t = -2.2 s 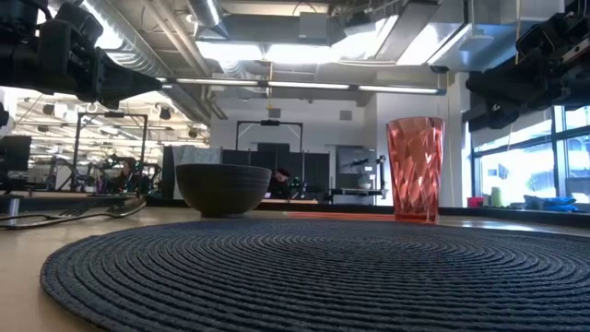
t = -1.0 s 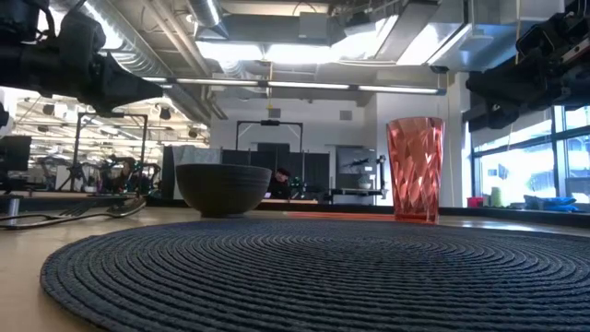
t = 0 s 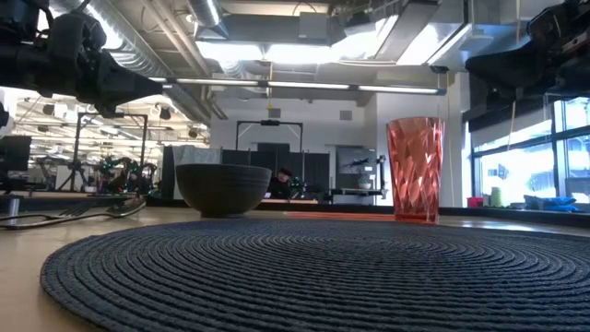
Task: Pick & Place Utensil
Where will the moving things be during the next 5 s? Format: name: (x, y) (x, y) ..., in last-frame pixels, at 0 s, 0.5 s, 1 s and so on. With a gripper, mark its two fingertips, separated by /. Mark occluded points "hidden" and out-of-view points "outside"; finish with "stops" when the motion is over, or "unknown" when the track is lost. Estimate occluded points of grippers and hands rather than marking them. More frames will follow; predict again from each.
black bowl: (223, 190) (223, 190) (223, 190) (223, 190) (223, 190) (223, 190) (223, 190) (224, 190) (229, 167) (251, 134) (297, 133)
robot's left gripper: (162, 90)/(162, 89) (165, 77)/(165, 77) (165, 85)/(165, 85) (187, 29)/(187, 29) (230, 99)/(230, 99) (216, 138)/(215, 137) (223, 167)/(220, 166) (226, 184)/(224, 185) (232, 159)/(232, 159) (234, 124)/(234, 124) (300, 107)/(300, 107)
robot's right gripper: (474, 62)/(472, 64) (474, 51)/(474, 51) (472, 51)/(472, 51) (471, 51)/(471, 51) (468, 59)/(468, 60) (476, 30)/(475, 30) (476, 31)/(476, 31) (475, 35)/(475, 35) (475, 36)/(475, 37) (475, 37)/(474, 38) (471, 46)/(471, 46)

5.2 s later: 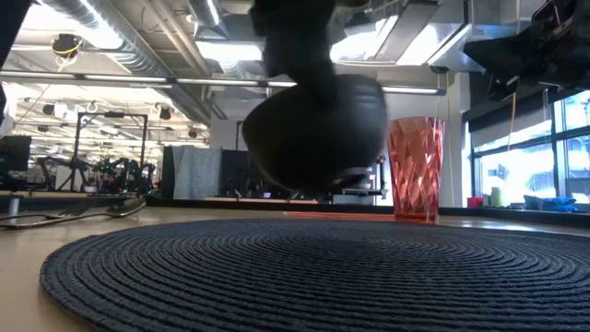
black bowl: (315, 133) (365, 157) (391, 171) (399, 178) stops
robot's left gripper: (337, 105)/(337, 105) (420, 123)/(421, 122) (419, 121)/(432, 109) outside (275, 18)/(275, 17) (230, 60)/(230, 60) (181, 55)/(181, 55) (167, 67)/(167, 67) (168, 62)/(168, 62) (172, 63)/(172, 63) (172, 79)/(172, 79)
robot's right gripper: (471, 47)/(470, 48) (470, 48)/(470, 48) (469, 54)/(469, 54) (470, 54)/(470, 55) (471, 65)/(471, 65) (471, 66)/(470, 66) (468, 66)/(467, 67) (466, 68)/(466, 68) (469, 34)/(469, 34) (395, 24)/(395, 24) (318, 110)/(318, 111)

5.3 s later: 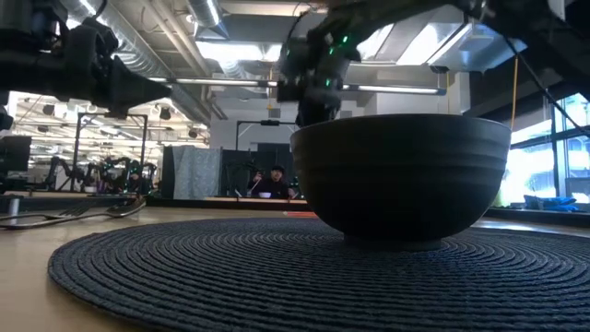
red straw: (339, 215) (339, 215) (339, 215) (337, 202) (325, 136) (313, 71) (365, 30) (396, 49) (407, 101) (407, 128) (406, 140)
robot's left gripper: (171, 94)/(171, 93) (170, 104)/(170, 103) (170, 105)/(170, 105) (171, 103)/(171, 103) (171, 98)/(172, 97) (171, 104)/(171, 103) stops
robot's right gripper: (302, 151)/(301, 153) (298, 175)/(297, 180) (301, 211)/(301, 213) (300, 214)/(300, 214) (266, 171)/(266, 171) outside outside outside (395, 39)/(395, 39) (400, 76)/(400, 76) (399, 51)/(397, 58)

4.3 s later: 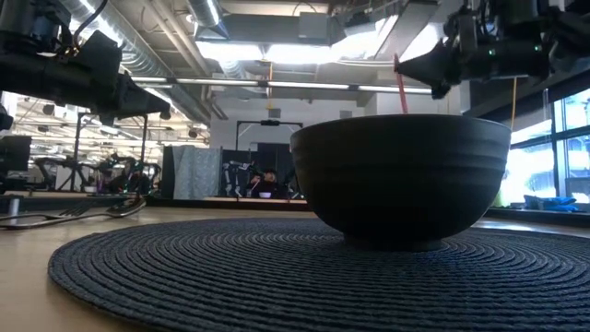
red straw: (407, 123) (407, 136) (405, 142) (404, 145) (404, 145) (404, 145) (410, 143) (420, 139) (434, 133) (449, 126) (448, 130)
robot's right gripper: (399, 62)/(399, 62) (401, 82)/(401, 84) (398, 30)/(396, 46) (444, 28)/(435, 42) (432, 83)/(423, 91) (427, 118)/(419, 121) (428, 135)/(424, 136) (430, 99)/(429, 99) (472, 70)/(471, 71) (484, 103)/(483, 104) (479, 97)/(467, 103)

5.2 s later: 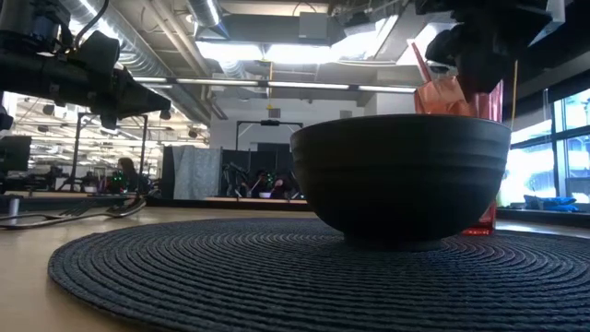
robot's left gripper: (170, 105)/(170, 105) (170, 105)/(170, 105) (170, 105)/(170, 105) (169, 111)/(169, 111) (169, 113)/(169, 113) (168, 116)/(168, 116) (169, 121)/(169, 121) (168, 136)/(168, 136) (136, 152)/(137, 151) (85, 197)/(91, 194) (92, 216)/(106, 216)
robot's right gripper: (484, 88)/(469, 96) outside outside (428, 28)/(428, 29) (434, 68)/(434, 69) (435, 74)/(435, 74) (451, 39)/(451, 39) (462, 36)/(462, 36) (456, 49)/(456, 50) (454, 47)/(454, 48) (452, 56)/(452, 56)

